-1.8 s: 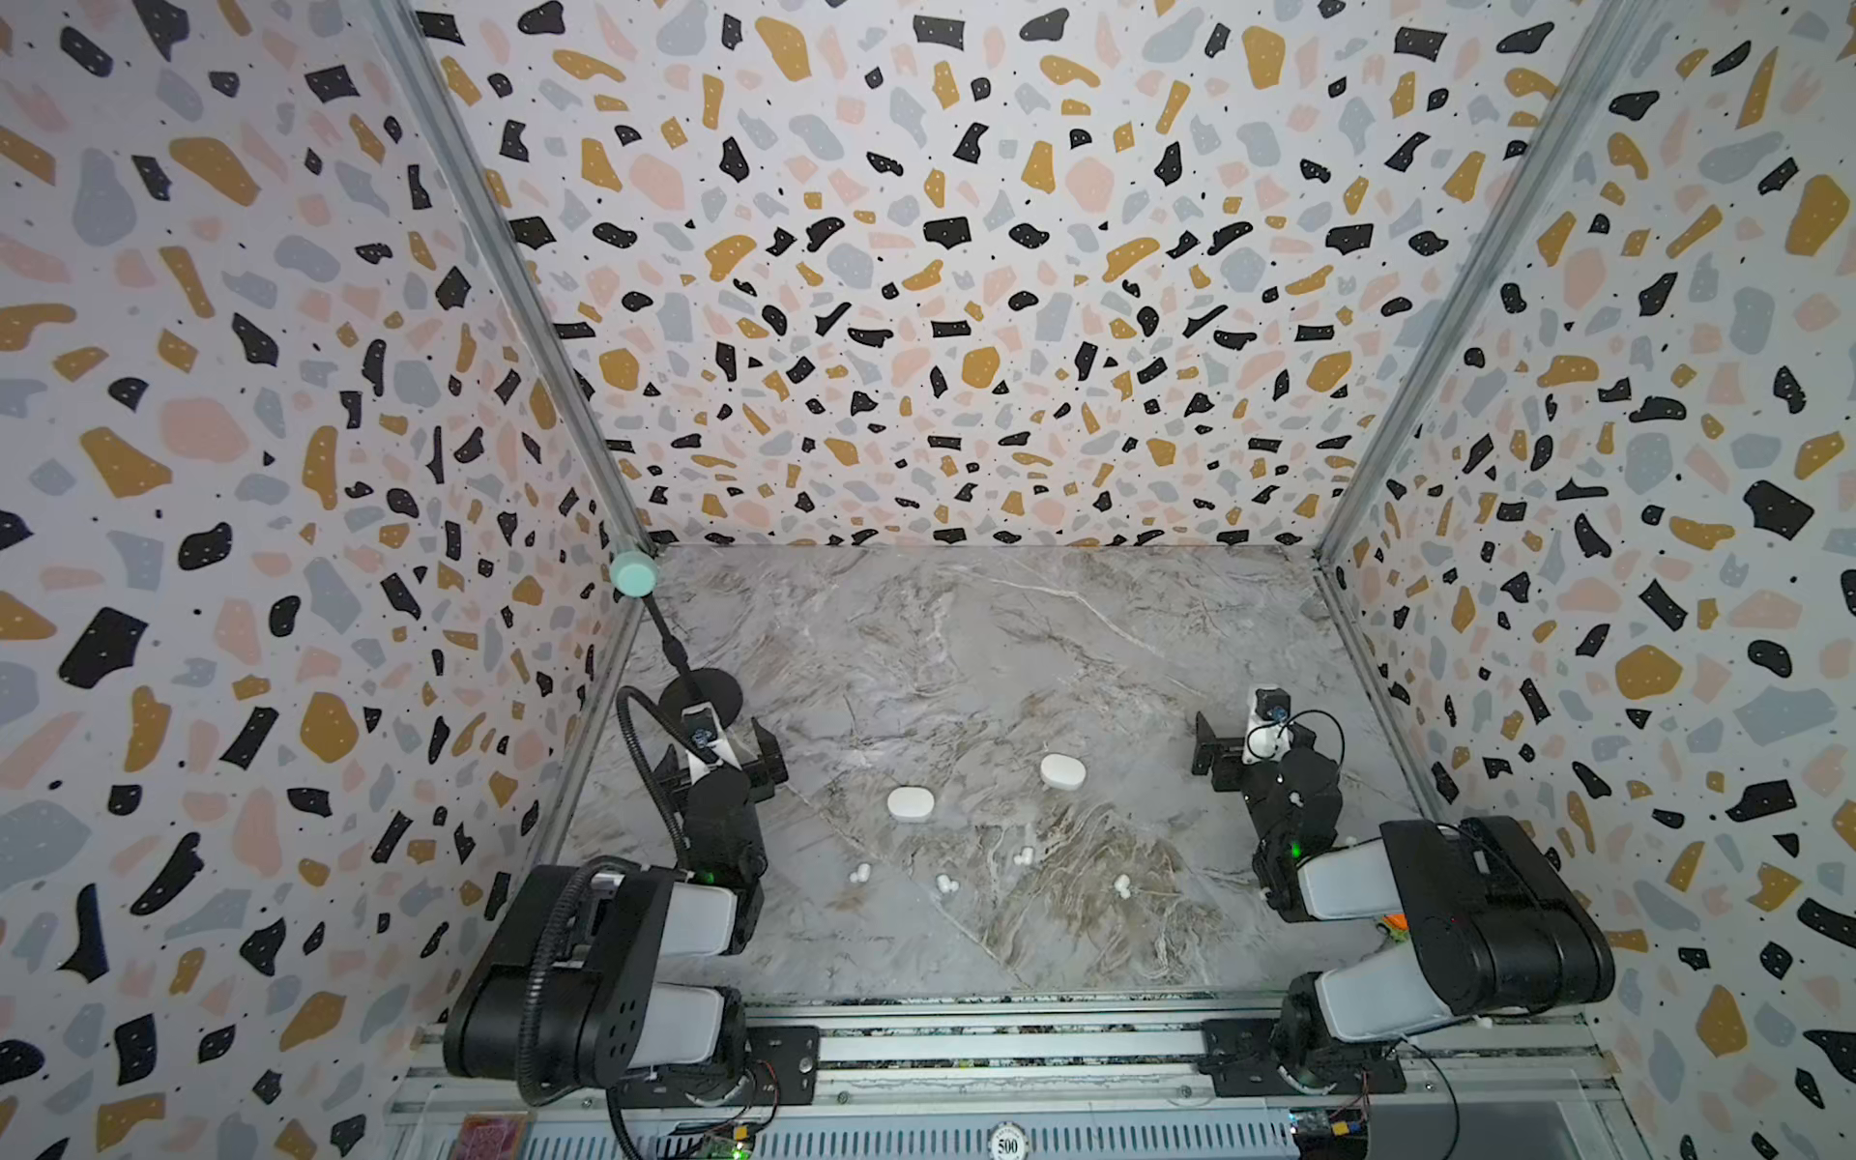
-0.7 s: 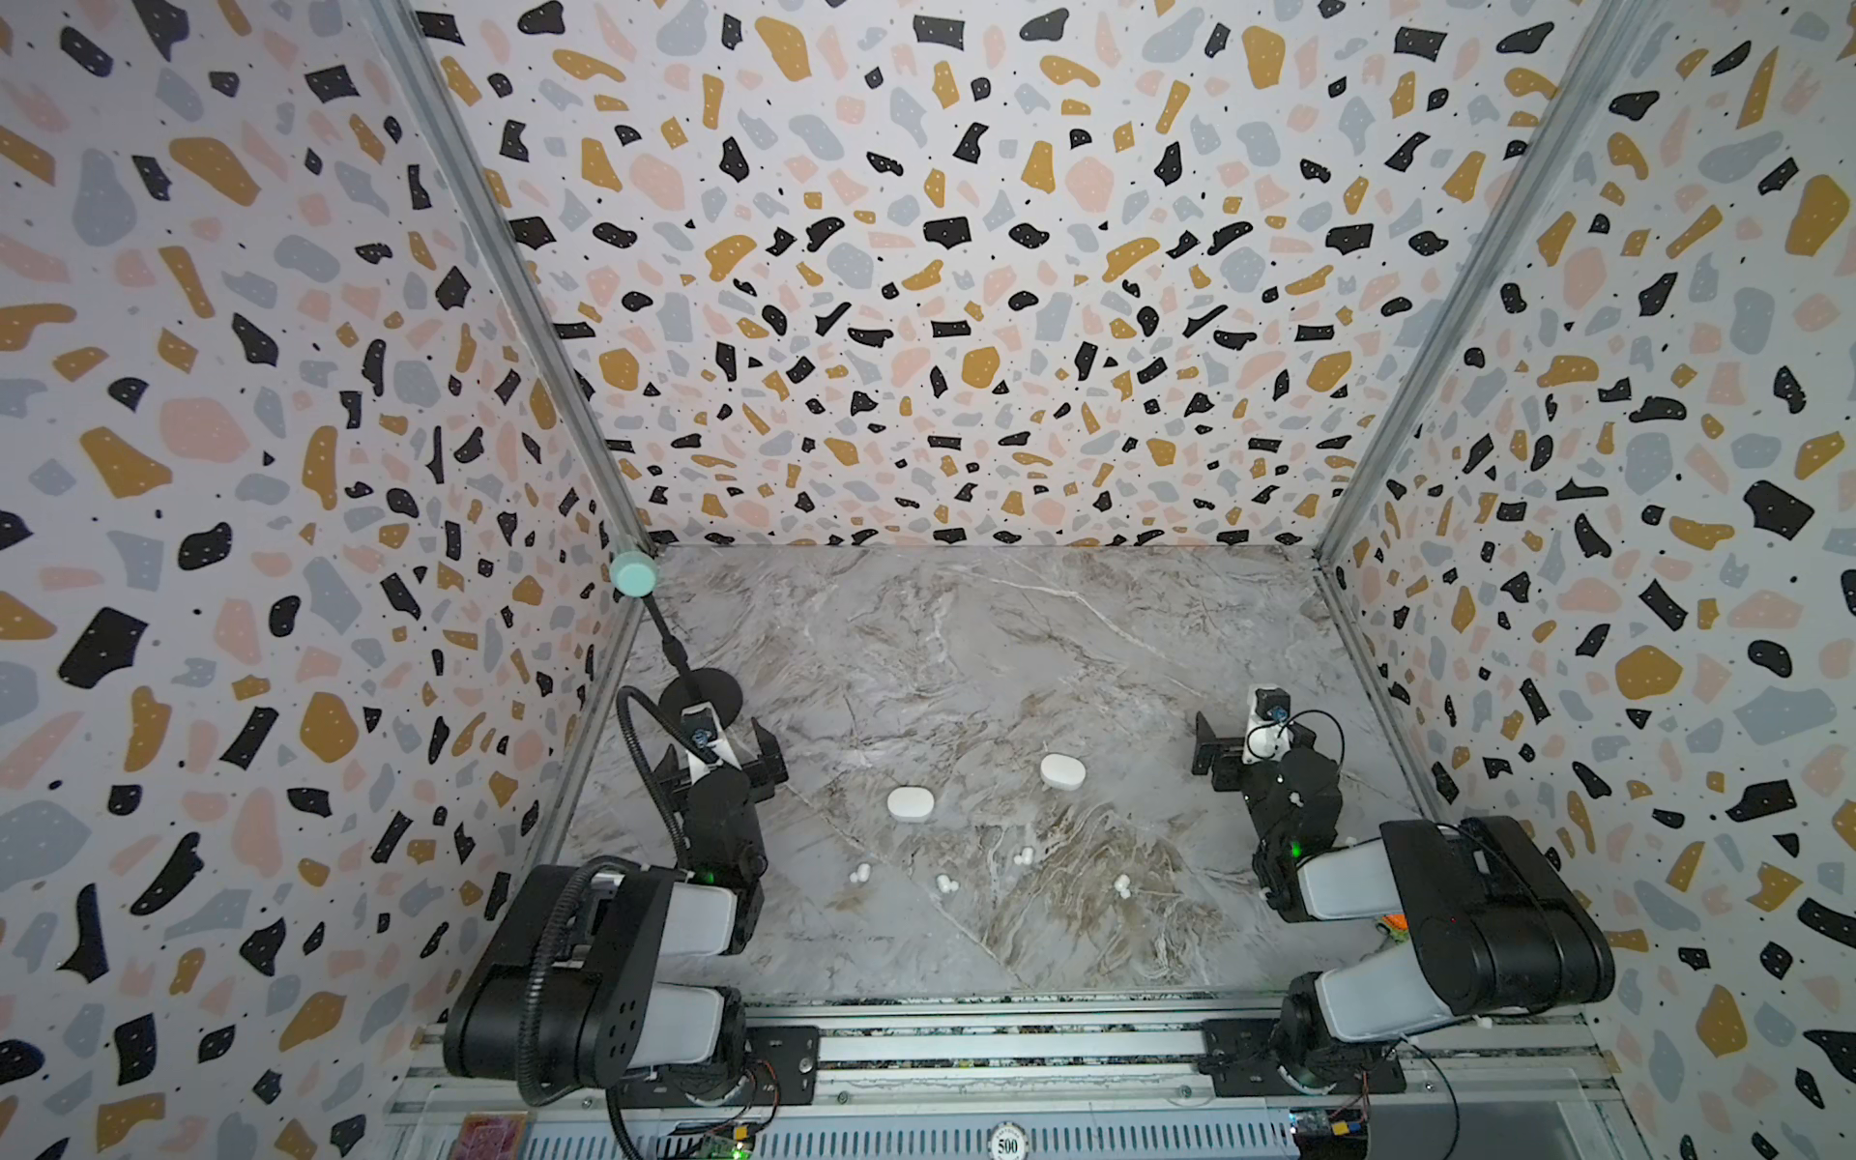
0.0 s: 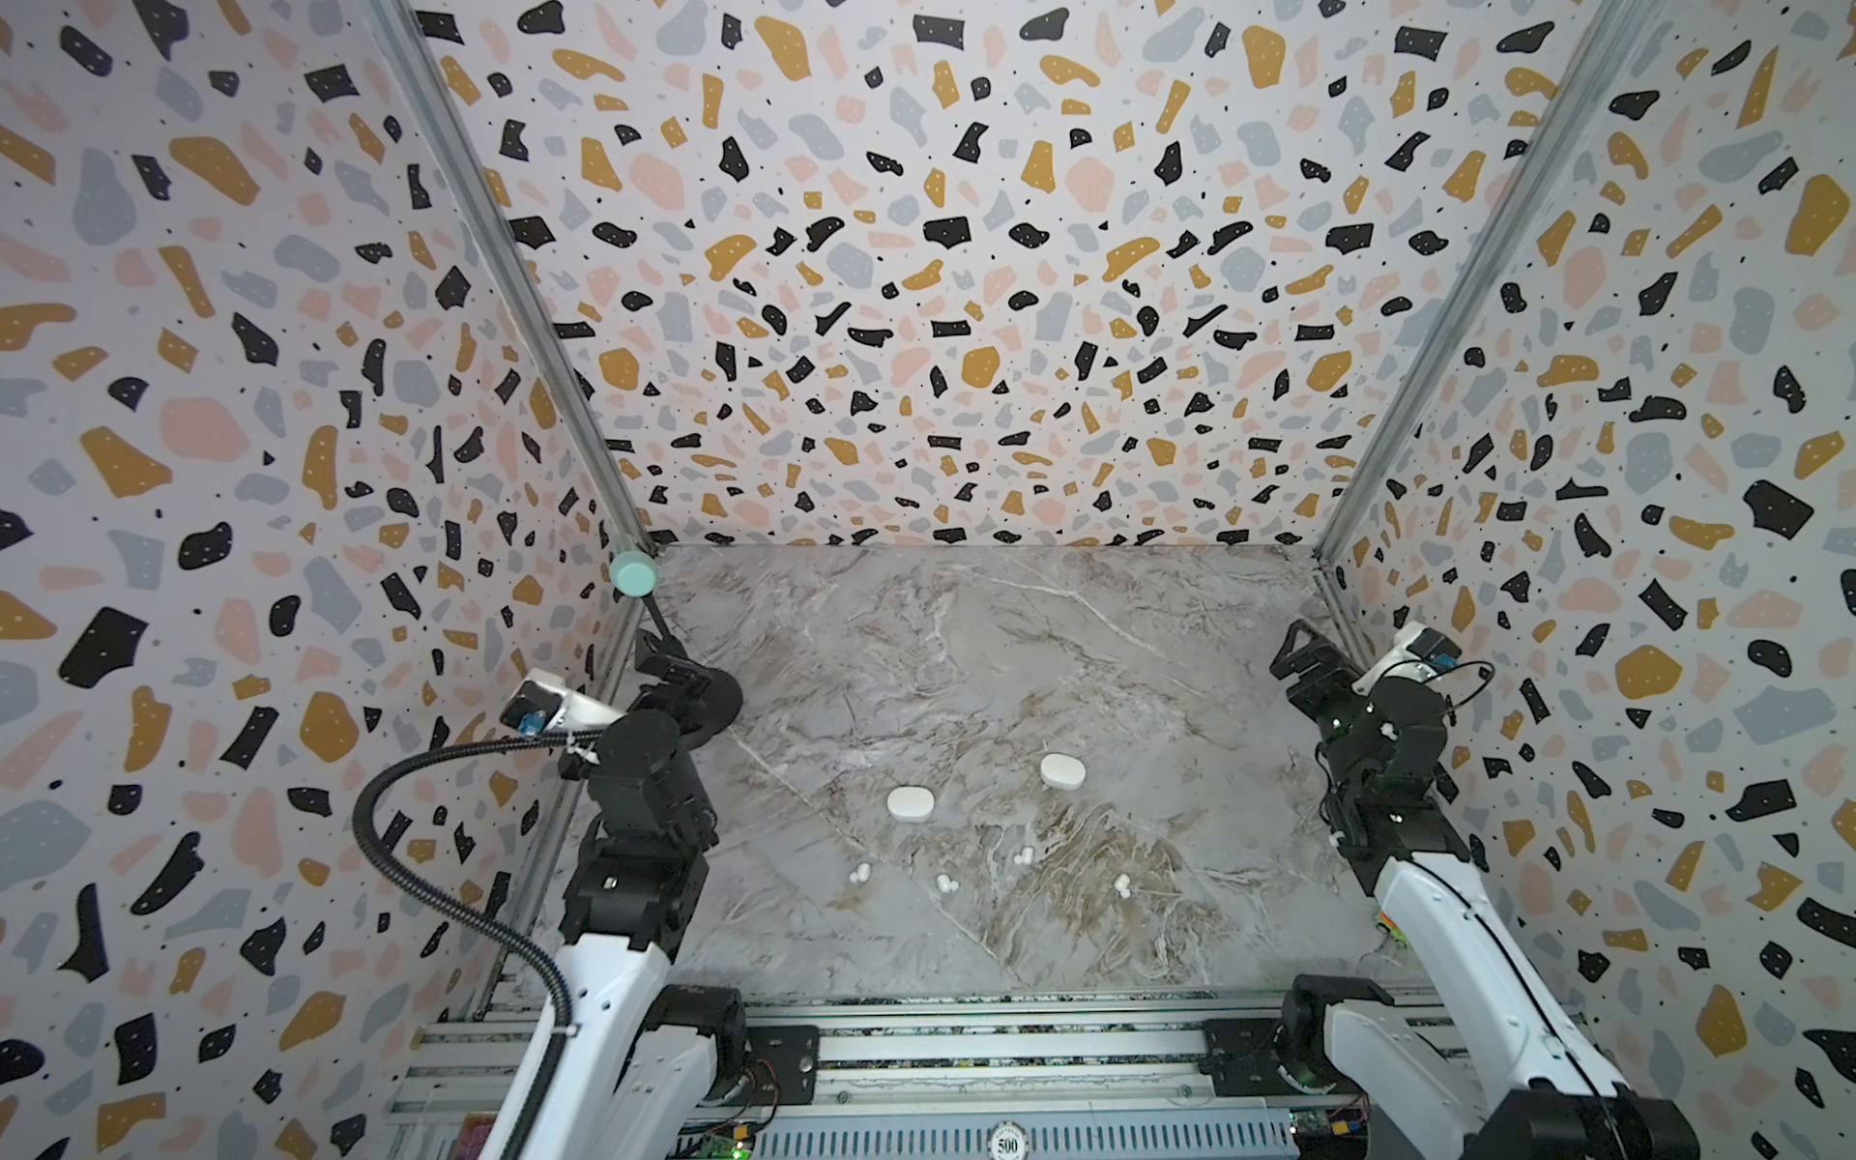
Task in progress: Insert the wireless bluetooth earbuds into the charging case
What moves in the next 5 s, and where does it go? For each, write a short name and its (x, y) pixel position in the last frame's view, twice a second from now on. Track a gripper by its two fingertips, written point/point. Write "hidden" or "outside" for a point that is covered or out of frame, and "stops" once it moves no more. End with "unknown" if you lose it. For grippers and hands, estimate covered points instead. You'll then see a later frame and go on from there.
robot's left gripper: (589, 706)/(647, 636) (640, 747)/(718, 697) (619, 762)/(699, 708) stops
robot's right gripper: (1296, 625)/(1349, 669) (1140, 656)/(1203, 684) (975, 741)/(1051, 746) (899, 769)/(977, 765) (875, 786)/(944, 787) (877, 802)/(937, 801) (881, 810)/(936, 809) (883, 811)/(932, 810) (887, 810)/(931, 809) (909, 816)/(935, 816) (892, 812)/(967, 810)

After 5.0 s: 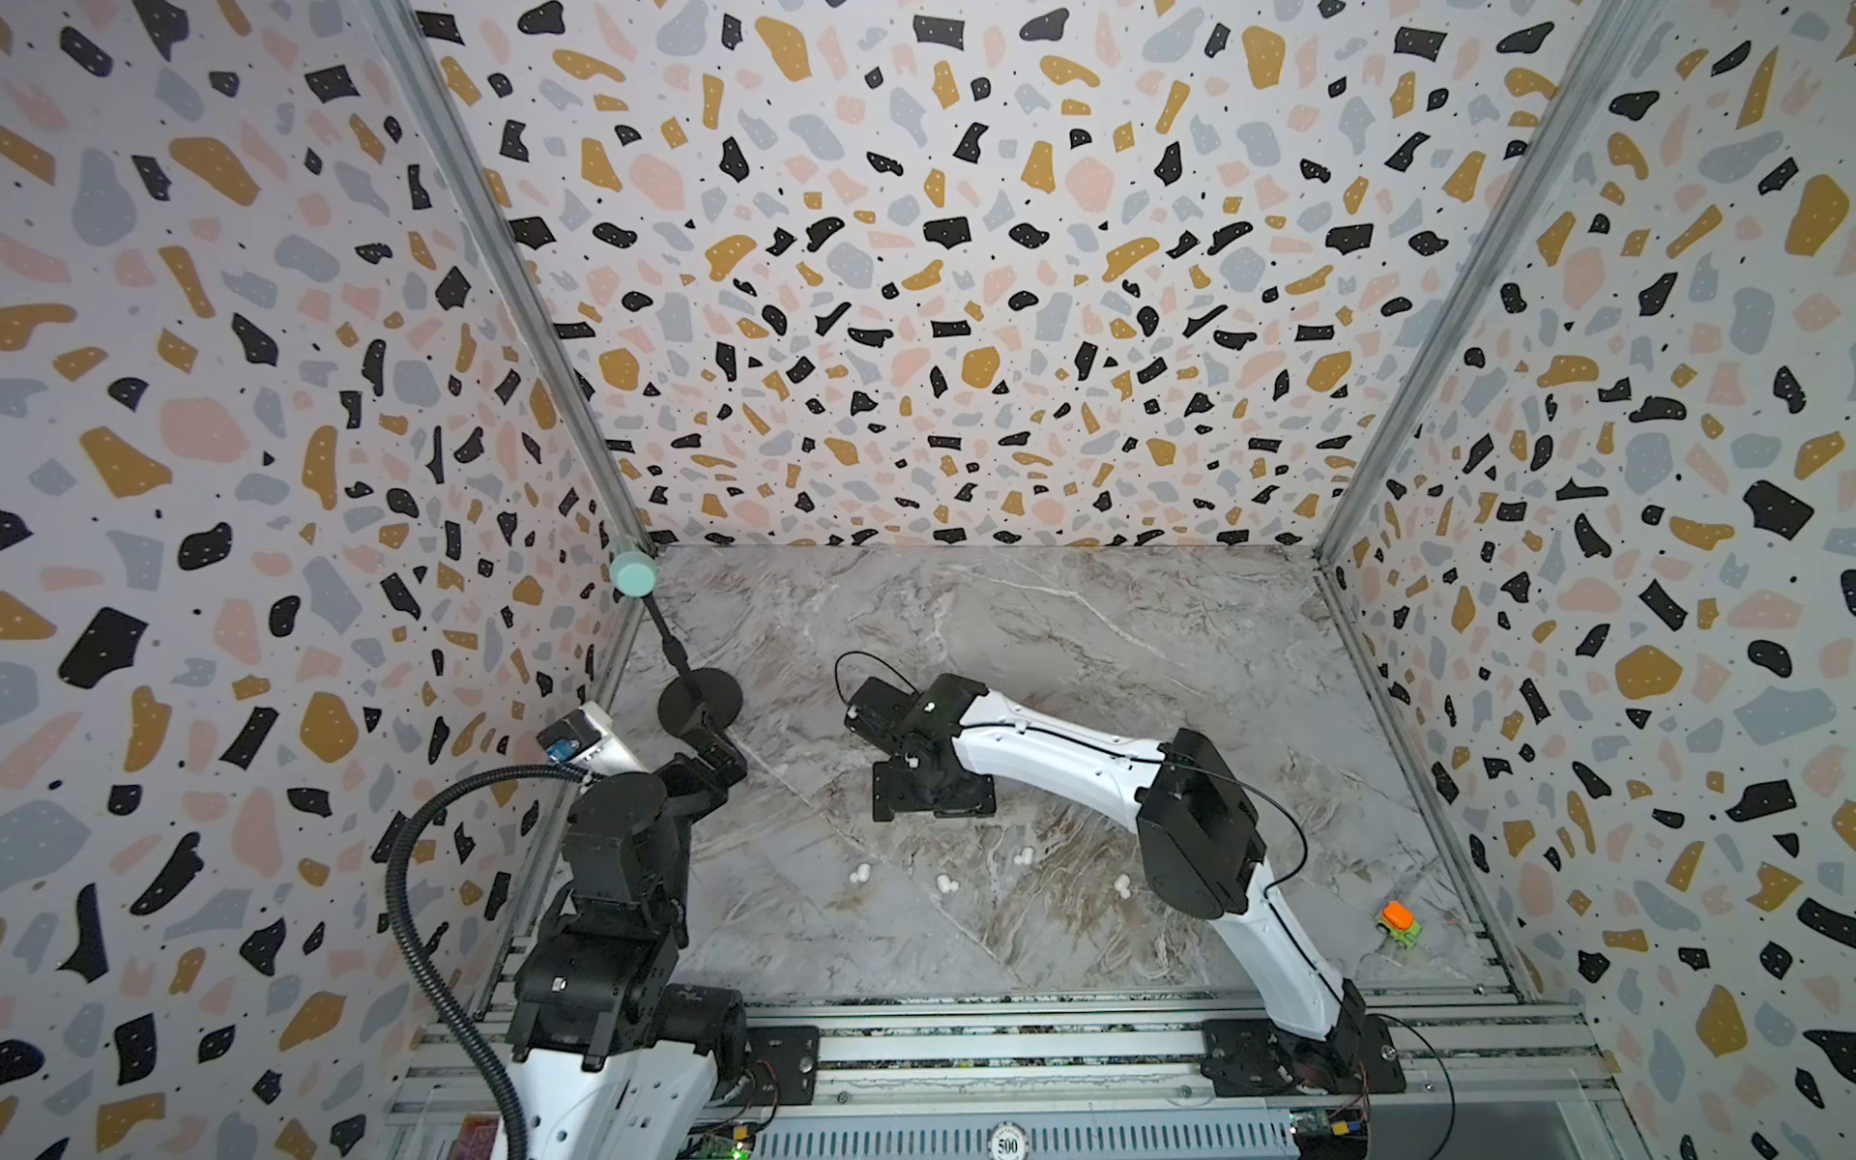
robot's right gripper: (892, 812)/(967, 810) (872, 791)/(948, 804) (843, 803)/(917, 819) (831, 824)/(904, 838) (851, 806)/(922, 820) (885, 789)/(955, 800) (883, 786)/(955, 801) stops

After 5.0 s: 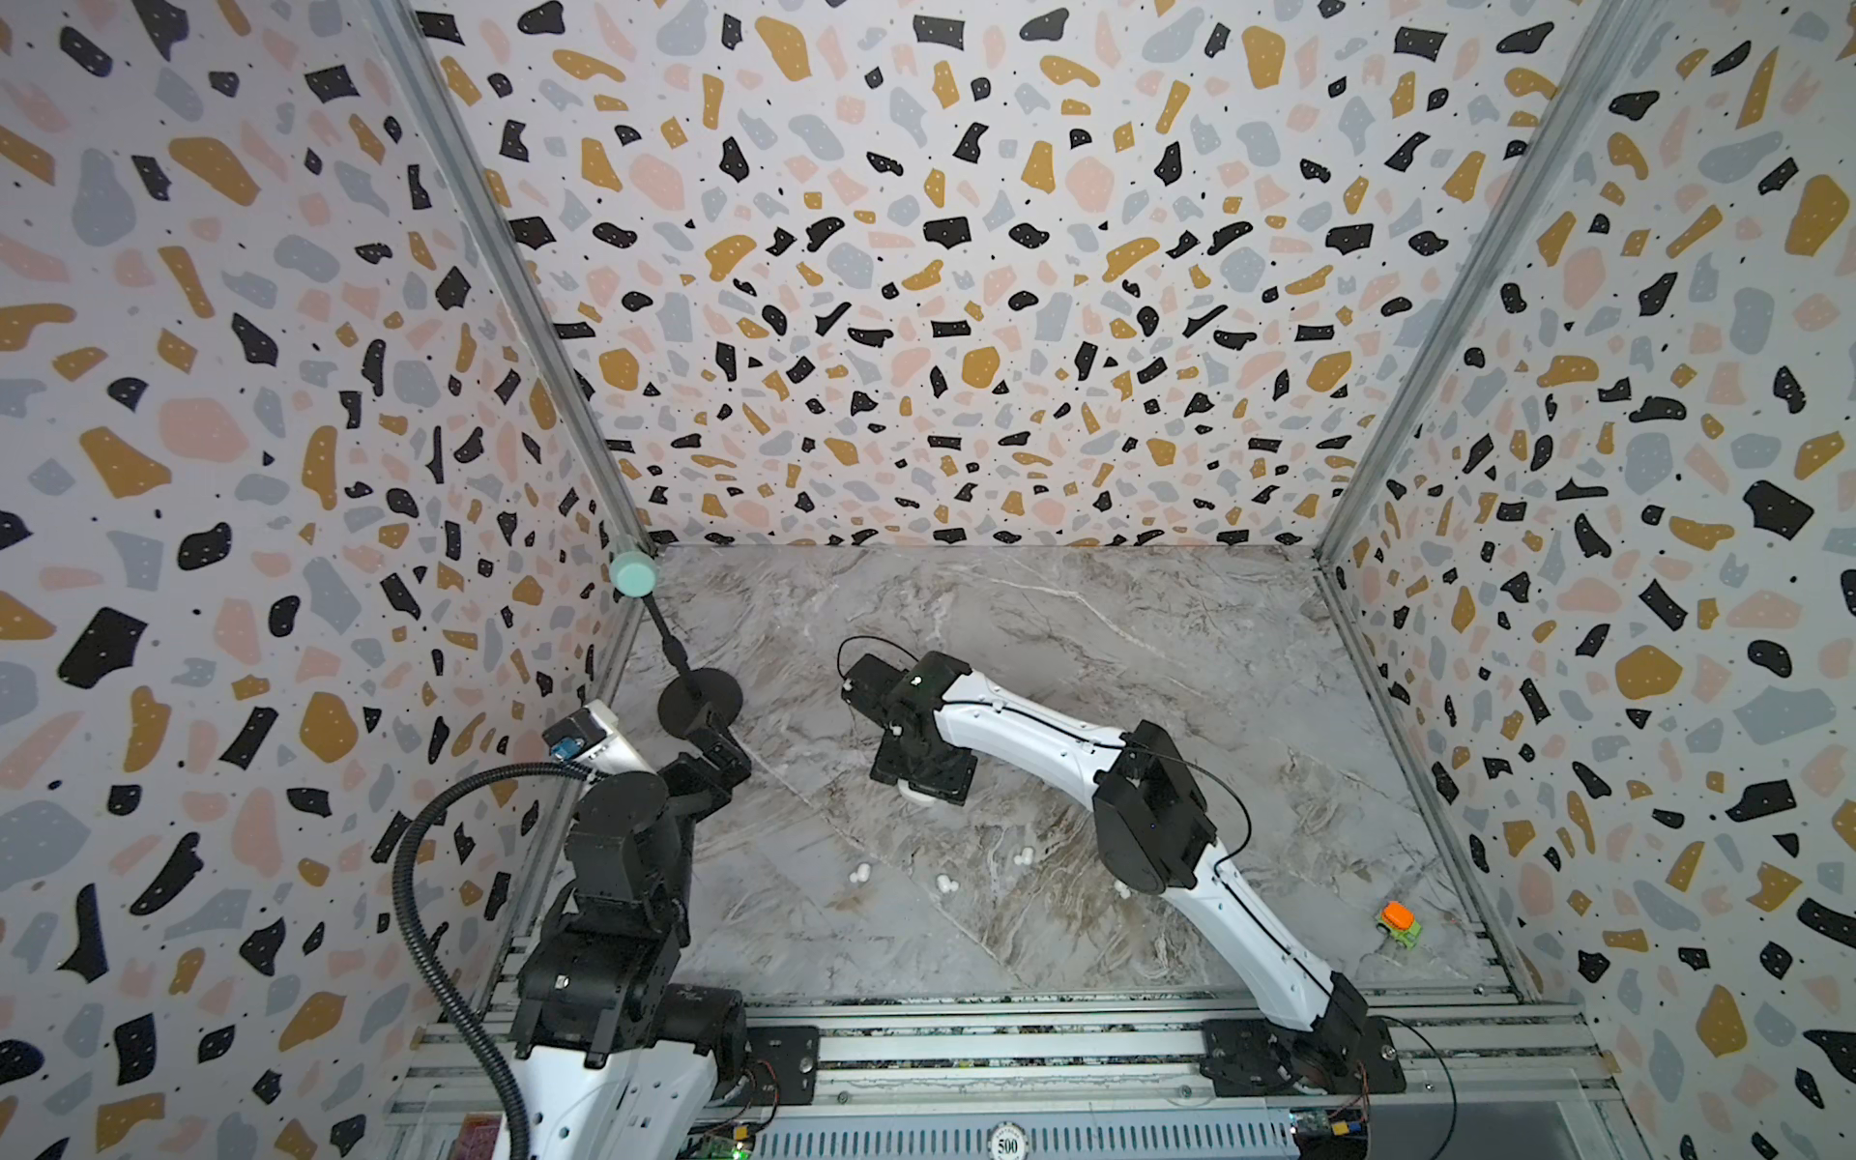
white earbud charging case: (919, 789) (921, 789) (924, 789) (927, 789) hidden hidden hidden (998, 766) (993, 784) (985, 804) (977, 809)
robot's left gripper: (635, 758)/(713, 709) (637, 758)/(715, 709) (638, 757)/(715, 709) (638, 757)/(715, 708) (640, 756)/(718, 708) (693, 742)/(772, 712) (814, 725)/(889, 770) (905, 746)/(946, 825) (943, 748)/(972, 826) (956, 767)/(976, 830) (961, 777)/(977, 826)
robot's right gripper: (896, 780)/(950, 796) (899, 780)/(946, 795) (899, 779)/(946, 795) (902, 783)/(944, 796) (912, 792)/(955, 799) (953, 762)/(998, 765) (979, 726)/(1016, 721) (985, 770)/(1012, 752) (974, 795)/(1002, 776) (958, 811)/(987, 788) (949, 810)/(979, 787)

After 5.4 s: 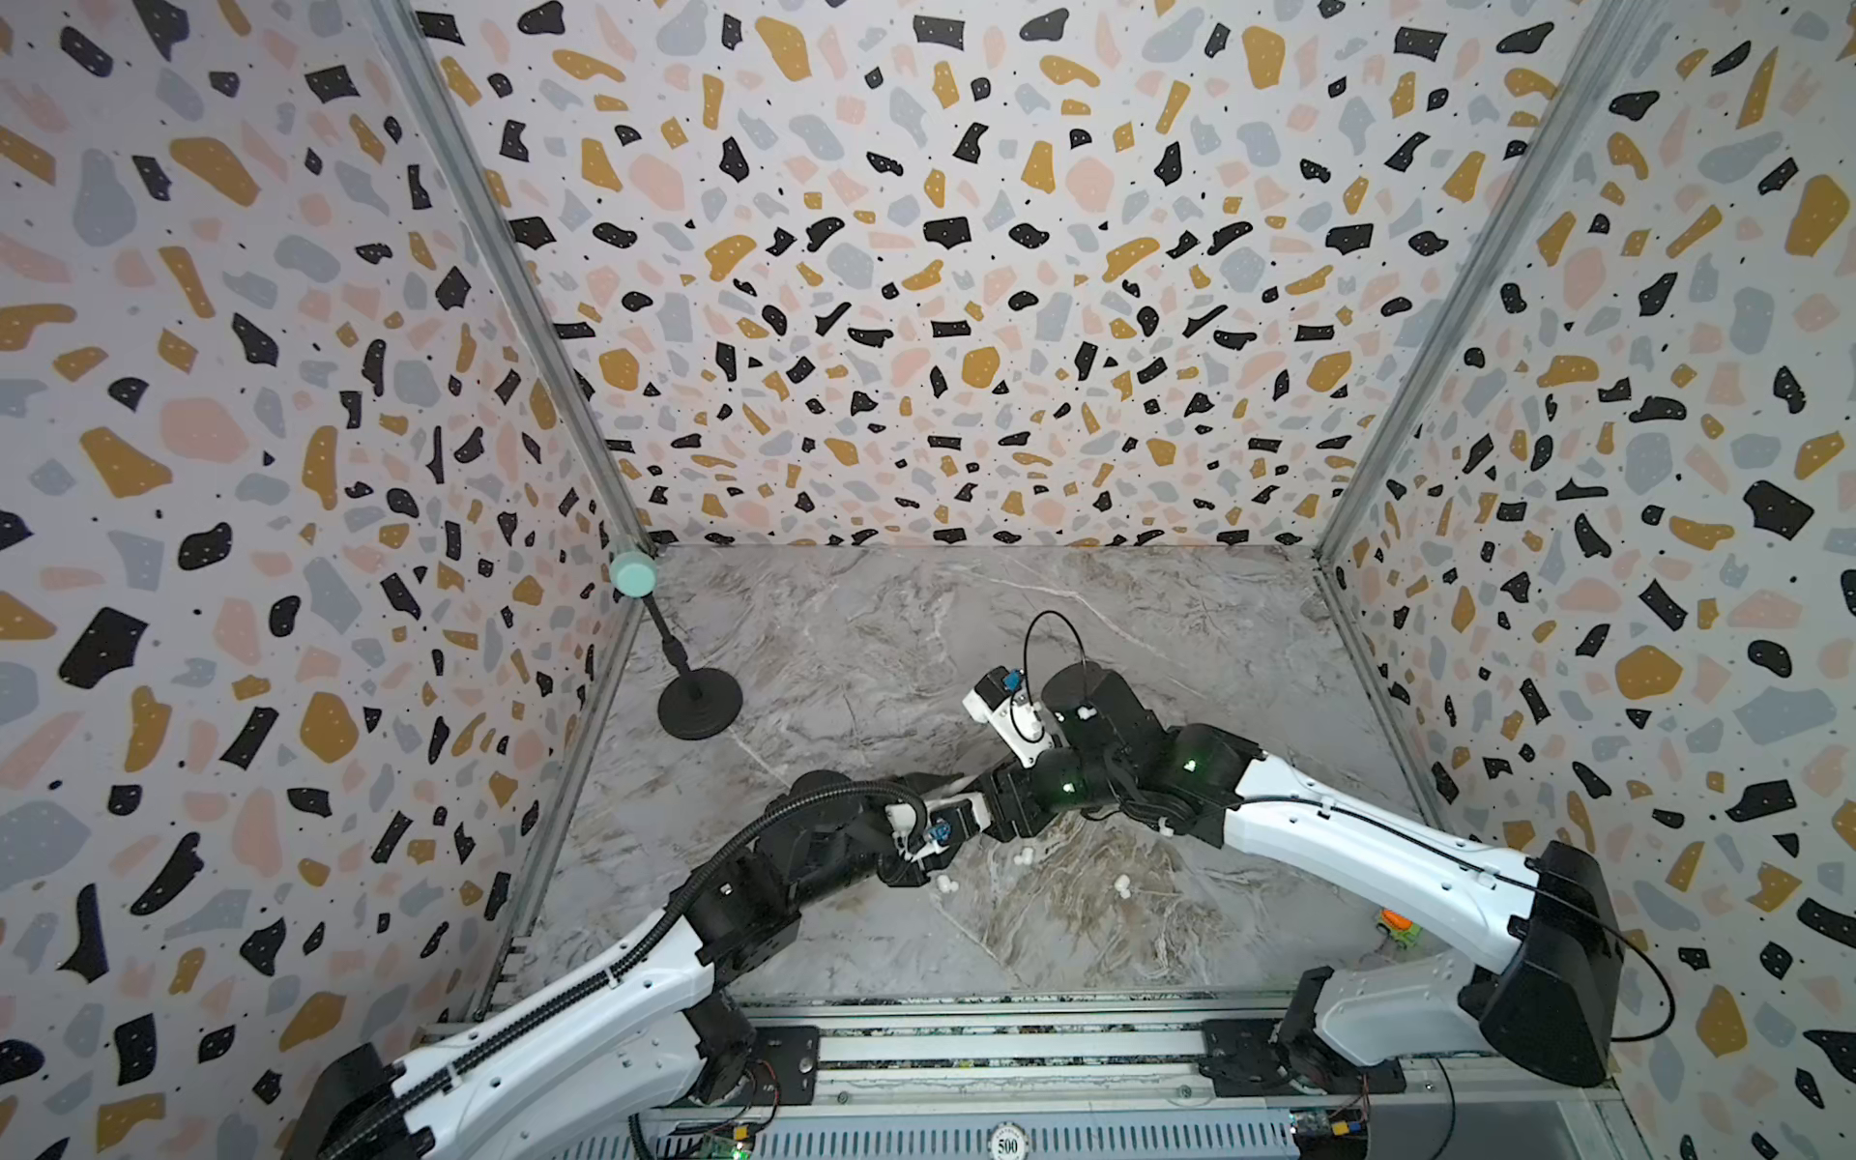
white earbud charging case: (974, 809) (974, 809) (973, 804) (968, 797) (968, 808) (972, 829) (977, 851) stops
robot's left gripper: (962, 778)/(977, 823) (962, 780)/(975, 818) (958, 771)/(972, 809) (953, 779)/(973, 814) (979, 827)/(993, 862) (976, 842)/(988, 880) stops
robot's right gripper: (946, 811)/(976, 787) (945, 812)/(974, 789) (936, 815)/(980, 780) (1006, 766)/(1049, 723) (1025, 845)/(1051, 774) (1003, 880)/(1026, 800) (995, 884)/(1021, 805) (996, 874)/(1026, 796) (999, 860)/(1033, 785) (1003, 839)/(1043, 769) (1005, 831)/(1047, 765)

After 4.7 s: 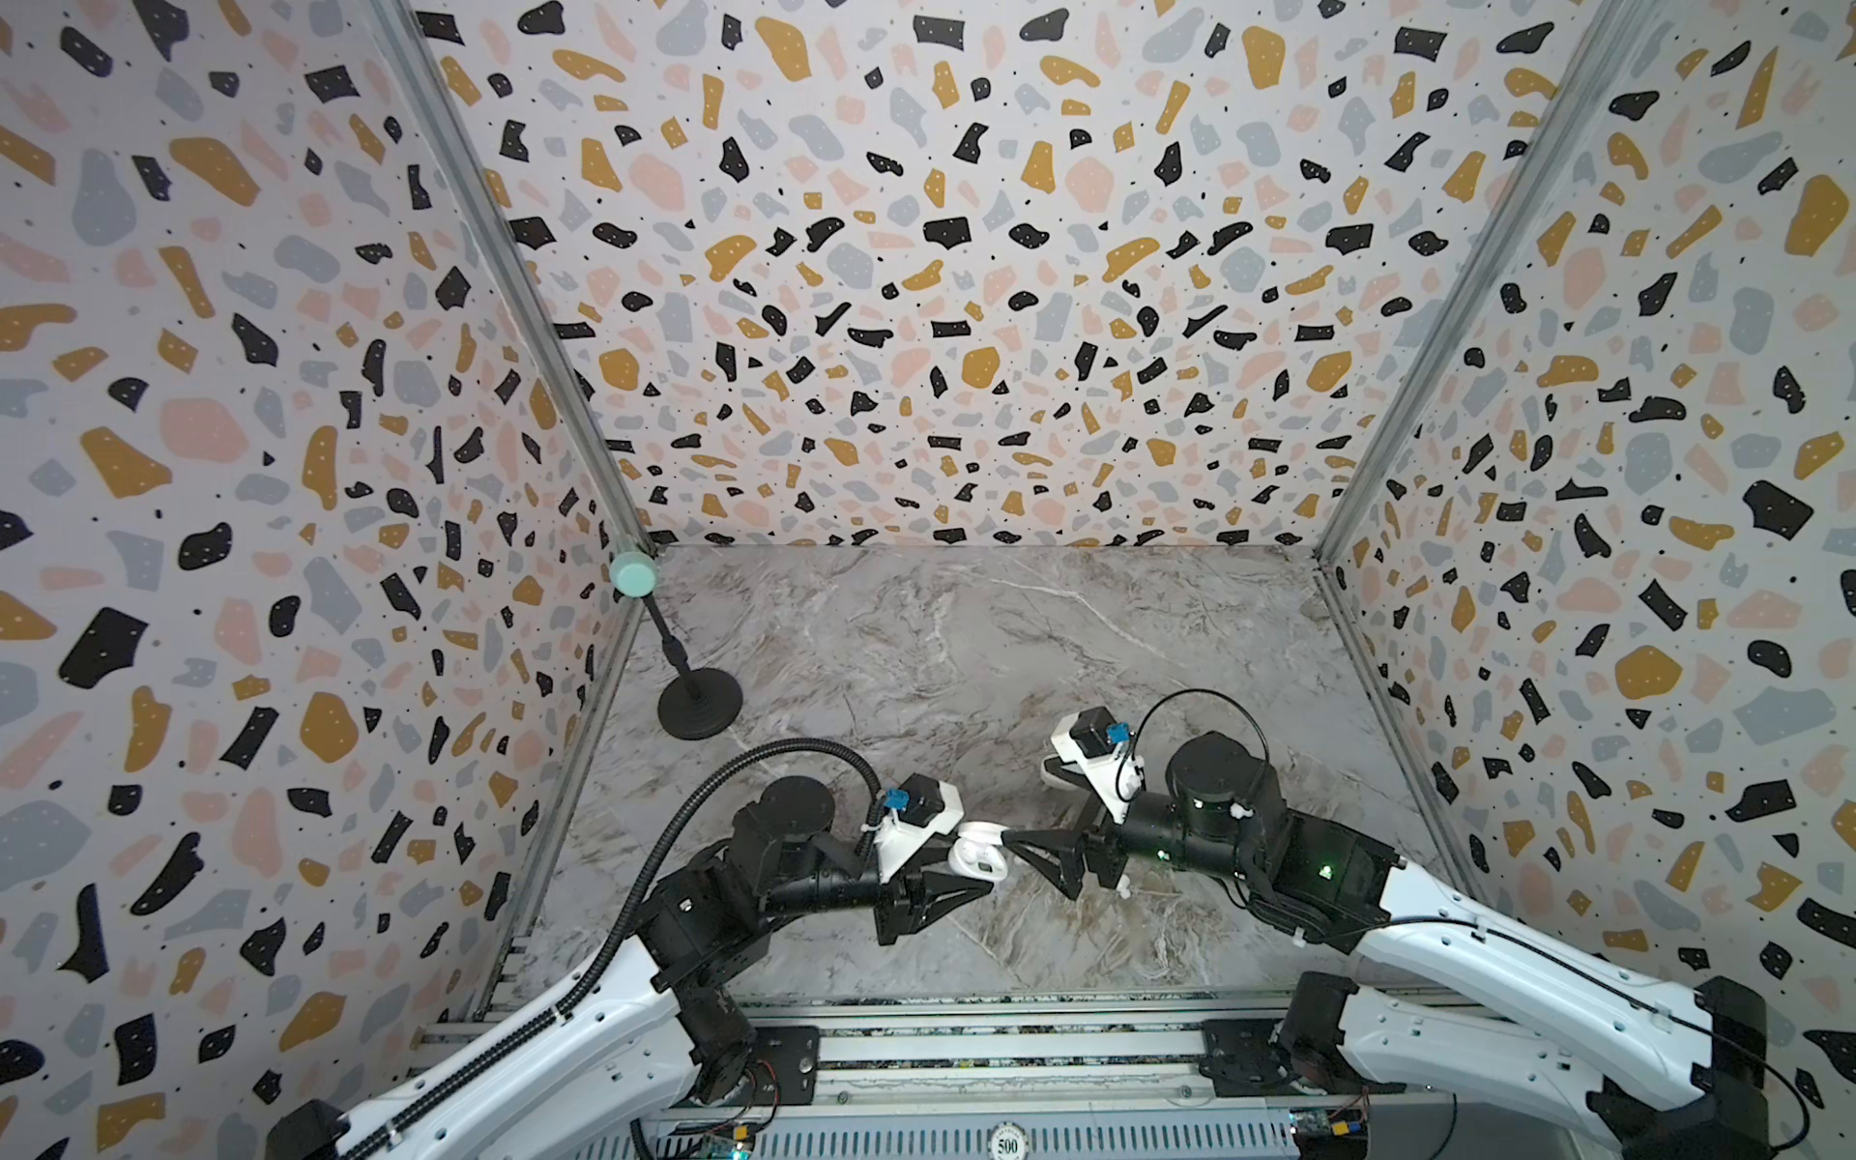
white earbud charging case: (977, 853) (980, 853) (980, 853) (981, 852) (982, 851) (983, 850) (983, 852) (983, 850) (979, 828) (974, 766) (977, 760)
robot's left gripper: (980, 850)/(990, 888) (980, 852)/(991, 889) (980, 853)/(990, 890) (982, 853)/(992, 891) (983, 853)/(992, 891) (983, 855)/(992, 893) (983, 857)/(992, 894) (985, 861)/(993, 898) (974, 827)/(999, 914) (890, 745)/(955, 803) (728, 726)/(822, 716)
robot's right gripper: (1005, 834)/(1045, 766) (1005, 831)/(1046, 765) (1006, 827)/(1047, 763) (1000, 834)/(1038, 772) (999, 832)/(1019, 792) (991, 836)/(1003, 809) (989, 838)/(994, 824) (989, 838)/(992, 829) (992, 817)/(995, 810) (991, 749)/(995, 742) (990, 743)/(993, 736)

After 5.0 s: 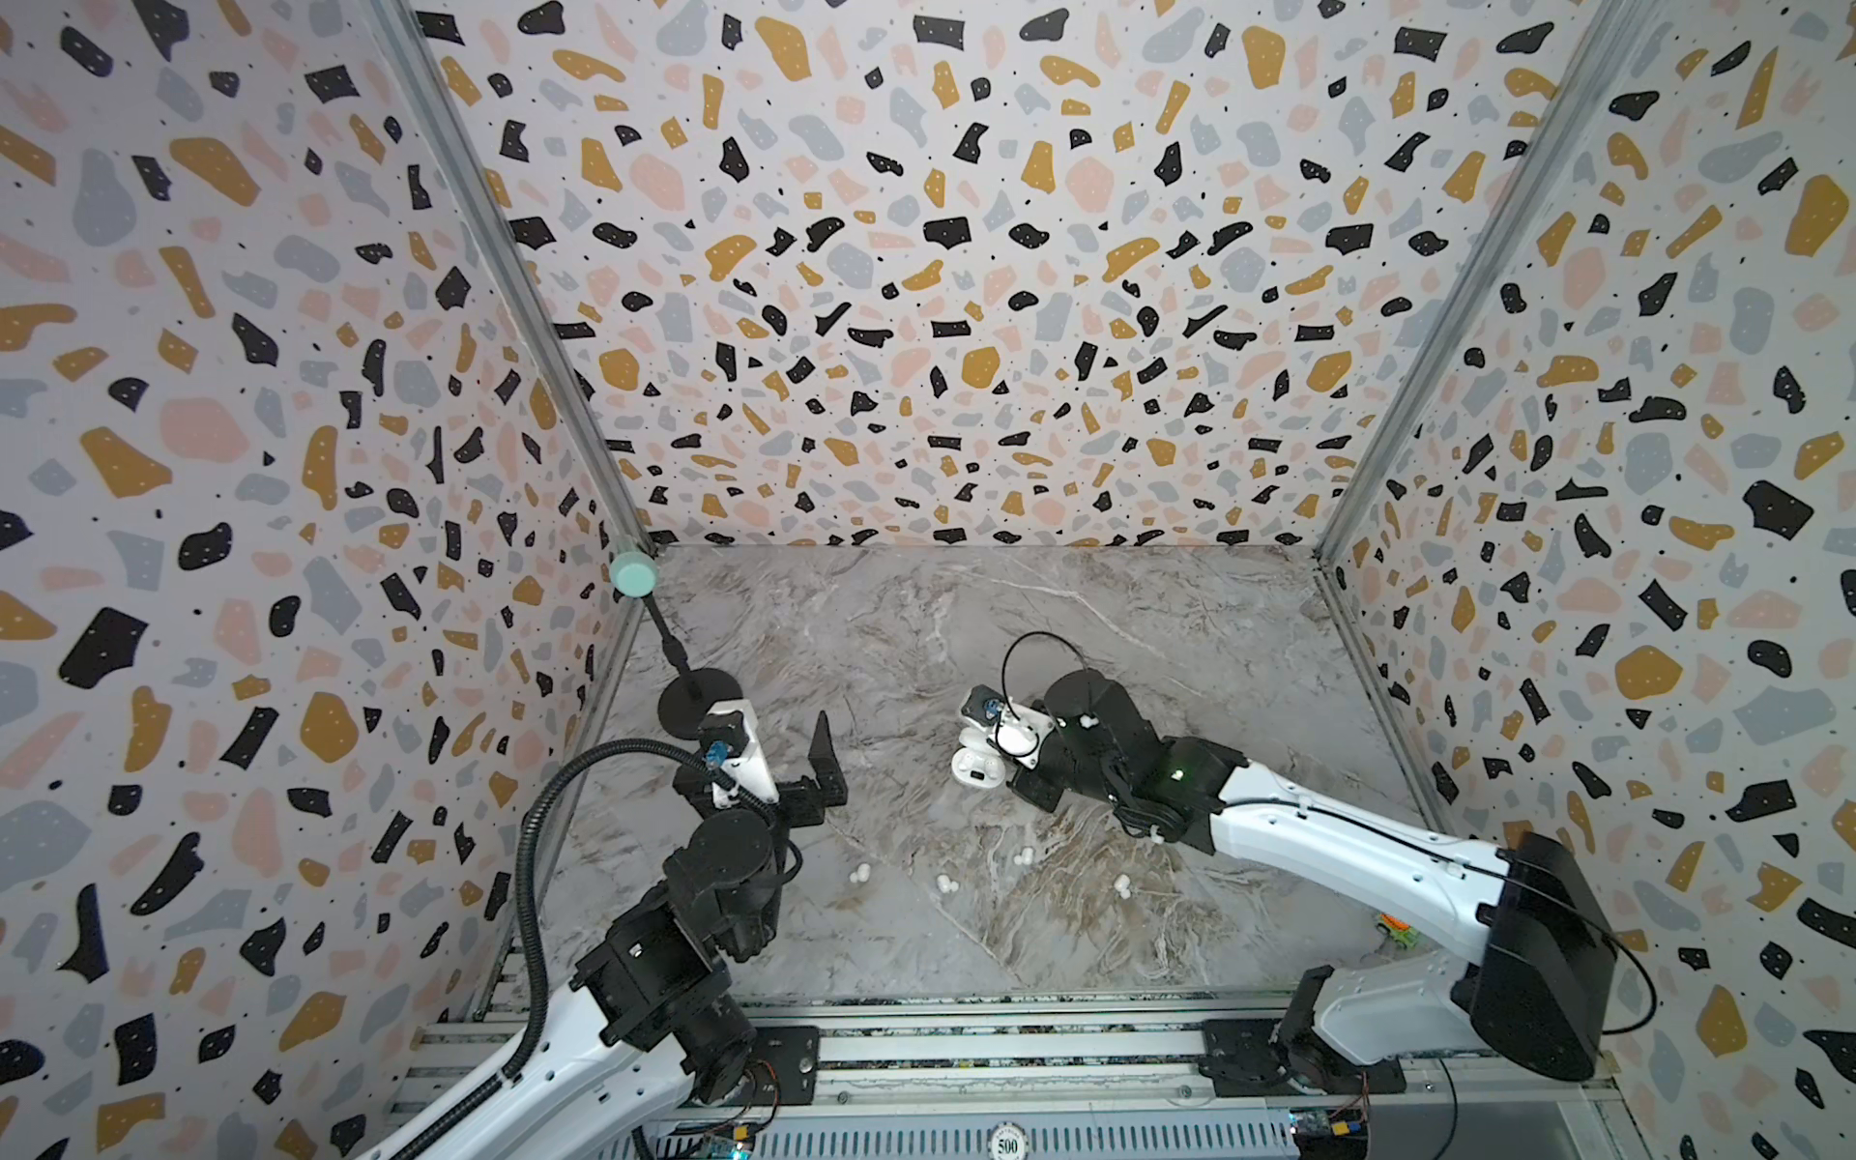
white earbud charging case: (977, 760) (960, 768) (953, 760) (939, 753) (936, 760) stops
robot's right gripper: (990, 743)/(993, 736) (967, 754)/(969, 747) (962, 746)/(963, 740) (944, 737)/(946, 730) (943, 743)/(944, 737) (941, 747)/(942, 741) (941, 748)/(942, 741) (941, 752)/(943, 745) (942, 755)/(944, 749) (944, 758)/(947, 746) (948, 751)/(953, 735)

